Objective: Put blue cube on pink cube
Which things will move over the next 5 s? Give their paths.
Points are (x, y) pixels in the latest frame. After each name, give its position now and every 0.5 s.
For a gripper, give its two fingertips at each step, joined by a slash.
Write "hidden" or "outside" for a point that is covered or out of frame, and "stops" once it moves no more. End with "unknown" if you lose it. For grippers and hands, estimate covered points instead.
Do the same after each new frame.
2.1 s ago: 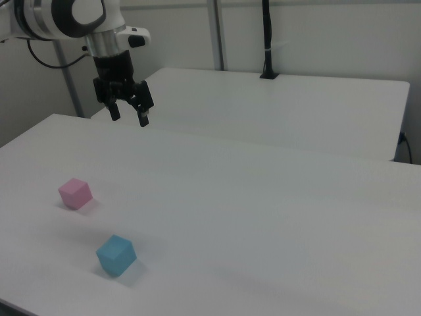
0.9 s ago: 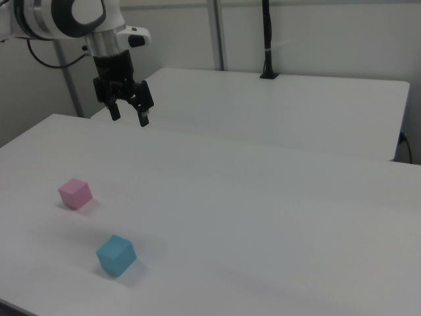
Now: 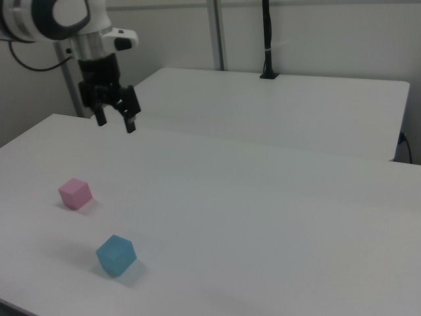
blue cube: (116, 255) (116, 255) (116, 255) (116, 255) (116, 255) (116, 255) (116, 255) (116, 251) (119, 229) (119, 201) (114, 168)
gripper: (132, 131)/(106, 125) (96, 156)/(68, 148) (93, 170)/(63, 162) (111, 213)/(82, 205) (128, 244)/(103, 236) (126, 254)/(102, 245) (126, 262)/(106, 254) (124, 262)/(109, 256) (130, 245)/(114, 240) (131, 207)/(114, 204) (120, 157)/(102, 154)

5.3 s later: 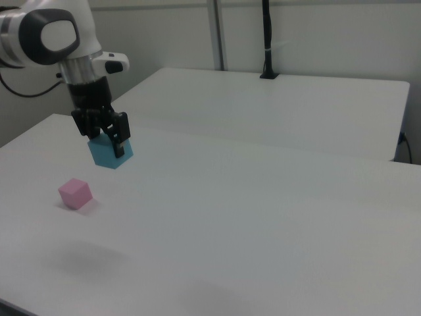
blue cube: (111, 149) (82, 132) (61, 131) (60, 143) (64, 157) (67, 167) (69, 173) (69, 175) stops
gripper: (121, 157)/(103, 154) (89, 138)/(74, 135) (64, 135)/(50, 132) (60, 137)/(46, 134) (69, 160)/(57, 157) (74, 174)/(63, 171) (75, 178)/(64, 174) (75, 182)/(64, 178) (77, 182)/(59, 176) (74, 172)/(55, 167) (59, 122)/(37, 119)

